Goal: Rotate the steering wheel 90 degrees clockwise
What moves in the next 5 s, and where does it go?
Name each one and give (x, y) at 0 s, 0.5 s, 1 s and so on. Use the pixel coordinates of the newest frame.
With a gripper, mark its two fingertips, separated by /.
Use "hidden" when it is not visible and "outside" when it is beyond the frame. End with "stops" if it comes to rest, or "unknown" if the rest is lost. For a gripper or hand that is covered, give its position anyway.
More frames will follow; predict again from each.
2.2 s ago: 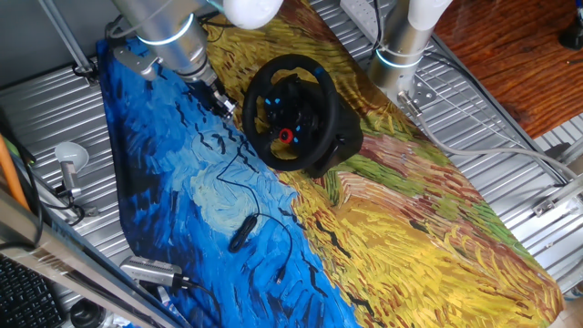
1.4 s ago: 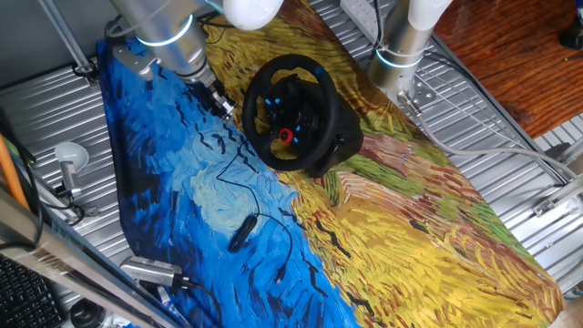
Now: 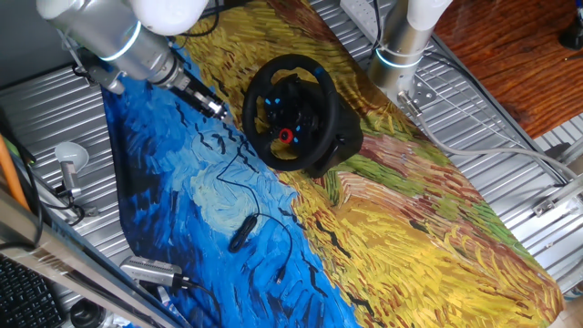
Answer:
gripper: (226, 119)/(226, 119) (233, 116)/(233, 116) (251, 105)/(251, 105) (269, 98)/(266, 97) (274, 97)/(268, 96) (274, 96)/(267, 95) (274, 97)/(267, 96) (274, 97)/(267, 96) (277, 97)/(264, 96) (291, 87)/(277, 86) (301, 83)/(286, 84)

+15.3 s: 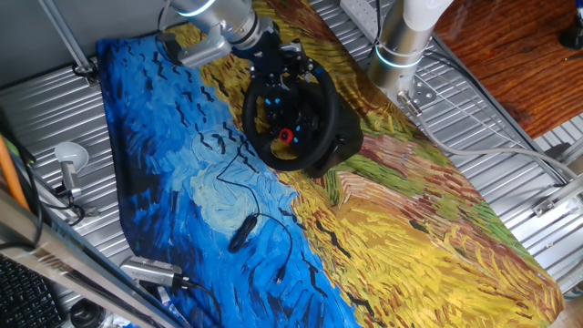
gripper: (307, 77)/(291, 84) (307, 77)/(291, 83) (302, 74)/(287, 80) (302, 74)/(287, 80) (303, 74)/(287, 80) (303, 75)/(288, 82) (307, 80)/(292, 86) (303, 76)/(288, 81) (295, 67)/(280, 72) stops

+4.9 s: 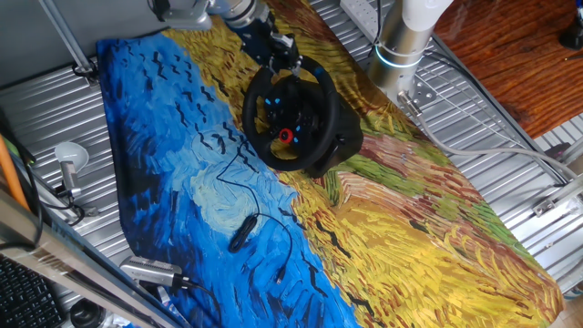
gripper: (295, 70)/(280, 69) (294, 71)/(280, 68) (297, 82)/(284, 78) (298, 86)/(285, 82) (301, 82)/(286, 81) (303, 80)/(288, 82) (303, 79)/(288, 84) (305, 79)/(289, 83) (302, 75)/(285, 77) (297, 68)/(280, 68) (295, 62)/(278, 62)

